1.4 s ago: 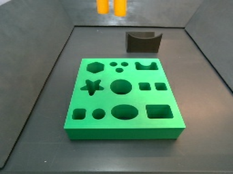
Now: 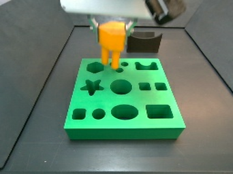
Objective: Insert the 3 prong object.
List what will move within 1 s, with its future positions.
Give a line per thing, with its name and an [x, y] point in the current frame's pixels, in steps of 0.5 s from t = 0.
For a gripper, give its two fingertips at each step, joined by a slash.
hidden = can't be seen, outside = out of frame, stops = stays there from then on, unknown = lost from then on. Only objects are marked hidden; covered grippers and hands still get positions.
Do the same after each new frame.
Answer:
orange three-prong peg: [112, 41] [119, 45] [122, 46]
robot gripper: [98, 42]/[126, 44] [105, 45]/[131, 49] [109, 44]/[133, 52]

